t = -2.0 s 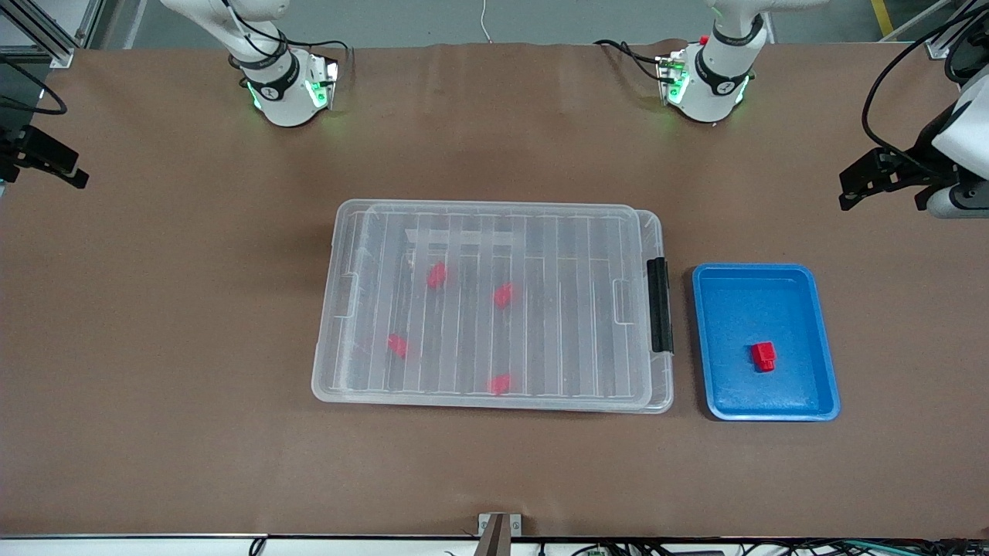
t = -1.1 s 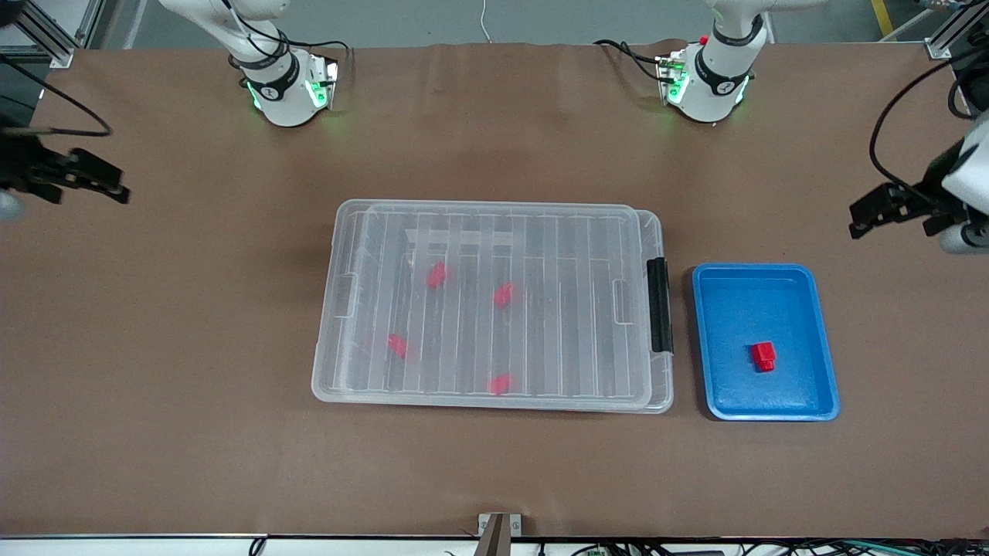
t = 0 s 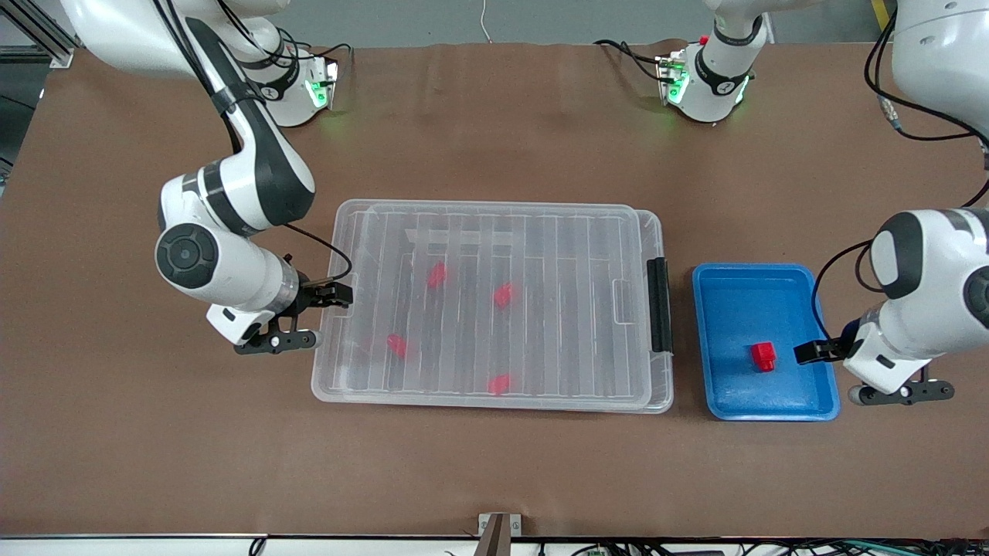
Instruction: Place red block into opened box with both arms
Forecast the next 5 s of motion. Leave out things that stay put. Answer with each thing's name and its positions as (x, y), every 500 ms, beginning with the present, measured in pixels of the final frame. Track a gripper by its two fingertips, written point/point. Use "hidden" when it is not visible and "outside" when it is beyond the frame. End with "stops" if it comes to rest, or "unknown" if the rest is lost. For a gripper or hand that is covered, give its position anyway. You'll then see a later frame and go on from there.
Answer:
red block: (763, 357) (763, 357) (763, 357) (764, 359) (768, 363) (721, 344) hidden hidden hidden hidden (575, 317)
clear plastic box lid: (485, 303) (485, 303) (480, 304) (472, 304) (434, 303) (399, 301) (387, 301) (378, 301) stops
robot's left gripper: (801, 360)/(851, 355) (765, 364)/(809, 360) (745, 360)/(780, 357) (752, 359)/(767, 357) (767, 363)/(784, 361) (715, 342)/(732, 340) (634, 320)/(651, 317) (598, 311)/(615, 308) (583, 312)/(598, 311) (568, 317)/(589, 315) (574, 329)/(620, 323)
robot's right gripper: (298, 308)/(345, 302) (307, 314)/(353, 307) (293, 319)/(340, 313) (279, 321)/(326, 314) (238, 320)/(285, 310) (204, 322)/(251, 308) (180, 324)/(227, 308) (147, 309)/(201, 304) (75, 245)/(137, 254) (41, 196)/(101, 207) (42, 197)/(101, 208)

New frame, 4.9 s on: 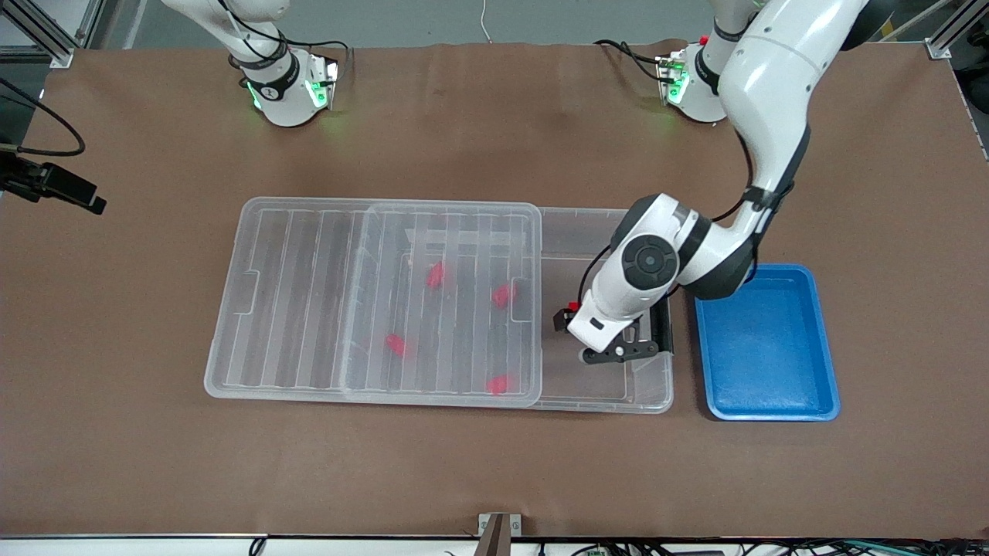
clear plastic box lid: (377, 301) (377, 301) (377, 301) (377, 301) (404, 302) (439, 302) (472, 303) (482, 303) stops
robot's left gripper: (566, 328)/(609, 323) (625, 322)/(678, 313) (761, 322)/(821, 310) (852, 265)/(924, 256) (870, 214)/(943, 205) (874, 185)/(943, 180) (861, 173)/(930, 170) stops
robot's right gripper: (42, 197)/(101, 208) (22, 219)/(79, 216) (119, 290)/(127, 287) (195, 298)/(196, 298) (226, 299)/(227, 299) (266, 299)/(266, 299) (312, 304)/(312, 304) (321, 306)/(321, 306) (318, 306)/(319, 305) (196, 294)/(214, 292) (64, 190)/(122, 197)

